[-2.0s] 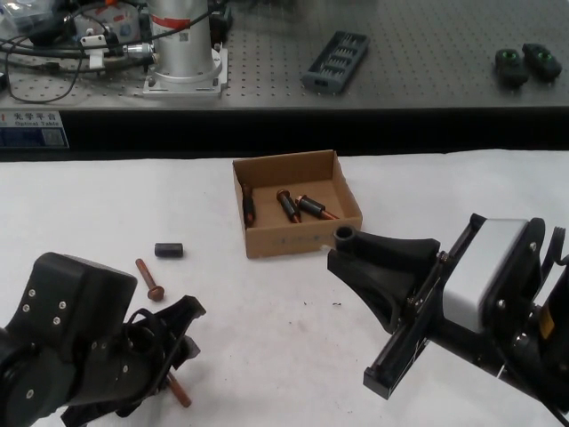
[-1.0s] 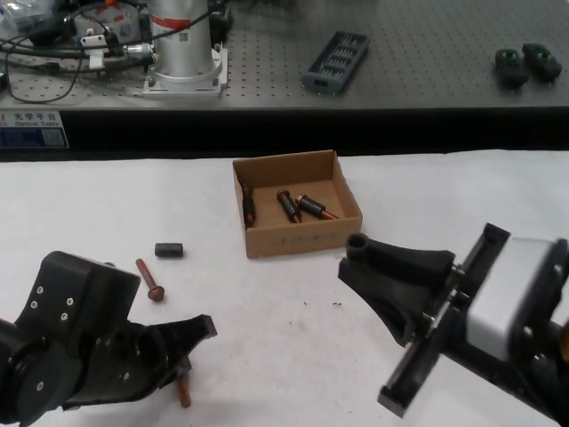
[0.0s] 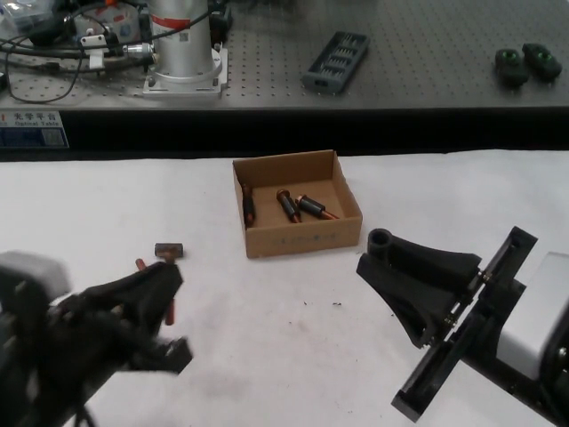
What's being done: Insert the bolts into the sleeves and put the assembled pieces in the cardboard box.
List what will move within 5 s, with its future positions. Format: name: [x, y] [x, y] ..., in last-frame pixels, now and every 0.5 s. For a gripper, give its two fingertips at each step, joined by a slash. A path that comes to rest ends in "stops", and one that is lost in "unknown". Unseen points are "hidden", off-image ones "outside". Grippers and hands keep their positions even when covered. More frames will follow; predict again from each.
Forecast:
copper bolt: [169, 286] [166, 265] [186, 241] [201, 243] [229, 246] [237, 252] [243, 263] [250, 275] stops
black sleeve: [379, 249] [340, 258] [278, 288] [259, 303] [251, 317] [251, 332] [251, 338] [251, 341] [254, 340] [259, 337] [260, 342]
left gripper: [164, 263]/[180, 275] [158, 244]/[177, 263] [177, 218]/[197, 242] [192, 218]/[211, 243] [220, 221]/[240, 249] [227, 227]/[248, 255] [234, 236]/[255, 266] [241, 247]/[261, 277] [240, 248]/[260, 279] [235, 244]/[254, 275] [238, 244]/[257, 276]
right gripper: [361, 264]/[388, 238] [326, 275]/[349, 249] [269, 303]/[283, 278] [250, 321]/[262, 291] [243, 338]/[255, 305] [245, 357]/[254, 320] [246, 364]/[255, 325] [247, 368]/[256, 329] [250, 366]/[259, 327] [254, 363]/[264, 323] [256, 369]/[267, 327]

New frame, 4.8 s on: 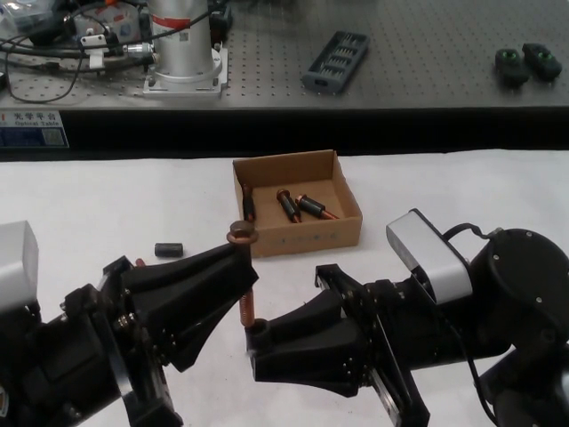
copper bolt: [244, 272] [251, 276] [251, 275] [253, 281] [255, 287] [257, 290] [270, 229] [285, 208] [287, 216] [297, 223] [319, 219]
black sleeve: [260, 340] [261, 344] [261, 342] [262, 332] [263, 322] [264, 315] [274, 248] [290, 225] [290, 226] [298, 223] [317, 209]
left gripper: [236, 244]/[255, 276] [241, 245]/[260, 276] [241, 244]/[260, 275] [244, 251]/[263, 283] [246, 259]/[266, 292] [249, 262]/[269, 296] [265, 205]/[280, 231] [282, 183]/[293, 205] [271, 184]/[295, 205] [270, 183]/[298, 204] [270, 187]/[293, 206]
right gripper: [255, 367]/[266, 326] [258, 372]/[268, 329] [258, 369]/[268, 327] [257, 358]/[268, 319] [257, 347]/[268, 311] [258, 339]/[269, 304] [268, 269]/[279, 242] [284, 242]/[294, 219] [286, 246]/[295, 222] [294, 241]/[303, 217] [311, 223]/[322, 201]

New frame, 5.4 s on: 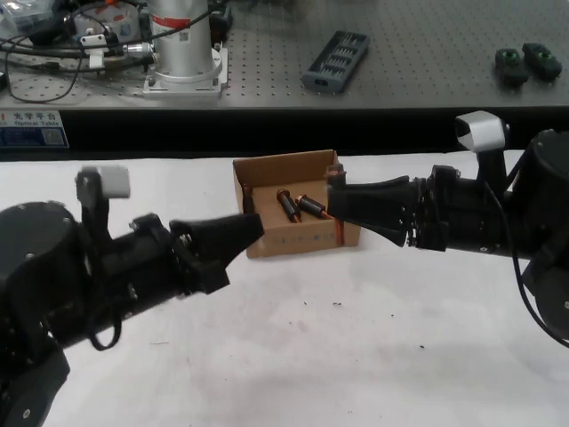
copper bolt: [338, 204] [356, 182] [346, 176] [337, 169] [329, 173] [321, 191] [309, 203] [304, 207] stops
black sleeve: [337, 190] [354, 169] [344, 166] [335, 163] [326, 168] [319, 185] [306, 199] [300, 205] stops
assembled bolt and sleeve: [315, 208] [315, 208] [315, 208] [315, 208] [315, 208] [313, 209] [305, 213] [299, 216] stops
assembled bolt and sleeve: [289, 206] [289, 206] [289, 206] [289, 206] [289, 206] [288, 207] [282, 208] [273, 211] stops
left gripper: [249, 216]/[261, 226] [162, 235]/[167, 271] [151, 237]/[156, 264] [140, 240]/[145, 257] [133, 237]/[140, 246] [132, 230]/[141, 236] [132, 230]/[141, 236] [130, 224]/[140, 230] [130, 223]/[140, 229] [130, 223]/[140, 229] [134, 237]/[143, 243]
right gripper: [329, 204]/[339, 188] [342, 182]/[358, 170] [334, 176]/[350, 165] [327, 169]/[341, 160] [319, 173]/[334, 166] [312, 189]/[326, 183] [298, 198]/[318, 193] [289, 160]/[311, 151] [293, 107]/[307, 94] [318, 126]/[331, 110] [394, 231]/[406, 218]

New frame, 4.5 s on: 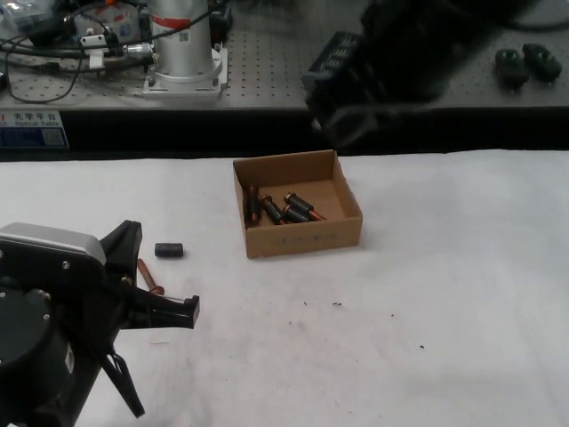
copper bolt: [150, 281] [150, 281] [150, 281] [150, 281] [150, 281] [150, 281] [150, 281] [143, 282] [148, 250] [165, 241] [224, 319]
left gripper: [130, 223]/[140, 229] [134, 237]/[143, 243] [153, 232]/[174, 240] [128, 168]/[160, 180] [93, 209]/[128, 222] [116, 264]/[155, 267] [128, 290]/[167, 288] [139, 287]/[151, 288] [142, 252]/[156, 256] [158, 239]/[171, 246] [217, 310]/[222, 322]
right gripper: [318, 126]/[331, 110] [394, 231]/[406, 218] [436, 280]/[449, 268] [444, 283]/[459, 270] [445, 283]/[459, 271] [445, 281]/[460, 270] [446, 278]/[461, 266] [446, 278]/[461, 266] [446, 278]/[461, 266] [446, 279]/[461, 266] [459, 276]/[474, 264]

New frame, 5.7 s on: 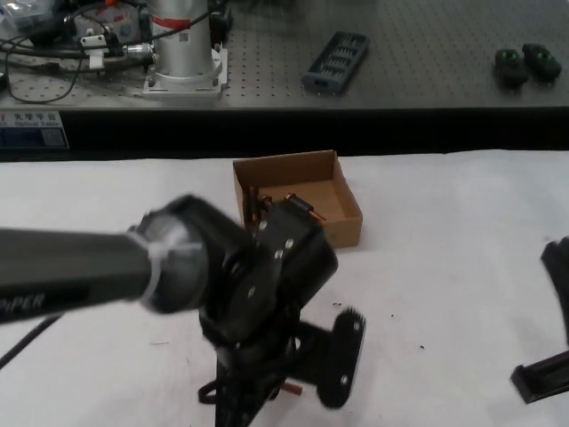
copper bolt: [268, 381] [273, 378] [278, 375] [283, 373] [283, 373] [283, 373] [283, 373] [283, 373] [284, 373] [288, 371] [275, 366]
left gripper: [268, 372]/[263, 388] [270, 362]/[282, 367] [273, 352]/[301, 346] [276, 342]/[320, 326] [266, 304]/[321, 287] [252, 332]/[313, 305] [246, 371]/[305, 337] [254, 384]/[308, 349] [263, 387]/[308, 358] [281, 374]/[296, 366] [268, 361]/[284, 363]
right gripper: [545, 252]/[565, 240] [549, 250]/[566, 238] [553, 249]/[567, 237] [557, 247]/[567, 235] [557, 247]/[567, 235] [557, 247]/[567, 235] [557, 247]/[567, 235] [557, 247]/[567, 235] [557, 247]/[567, 235] [557, 247]/[567, 235] [553, 248]/[564, 236]

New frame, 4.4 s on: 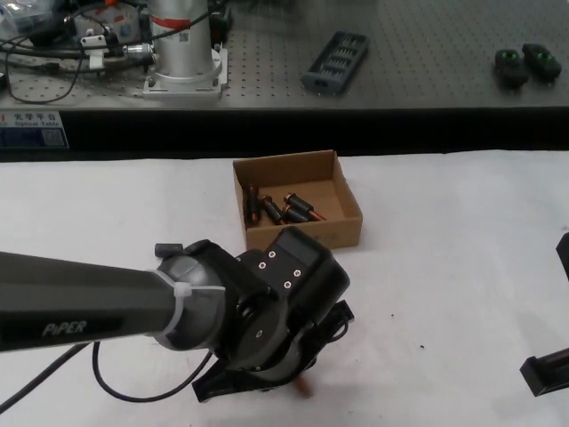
copper bolt: [288, 372] [290, 370] [218, 351] [146, 332] [101, 317] [97, 310] [92, 303] [95, 300] stops
left gripper: [280, 376]/[296, 366] [283, 366]/[298, 367] [210, 340]/[227, 344] [136, 315]/[156, 320] [90, 297]/[112, 304] [84, 289]/[109, 298] [78, 281]/[106, 292] [79, 278]/[108, 290] stops
right gripper: [557, 247]/[567, 235] [557, 247]/[567, 235] [533, 252]/[547, 239] [508, 258]/[526, 244] [456, 253]/[473, 238] [362, 232]/[373, 216] [268, 212]/[273, 195] [205, 224]/[210, 201] [182, 250]/[186, 222] [162, 266]/[167, 235] [157, 269]/[163, 238]

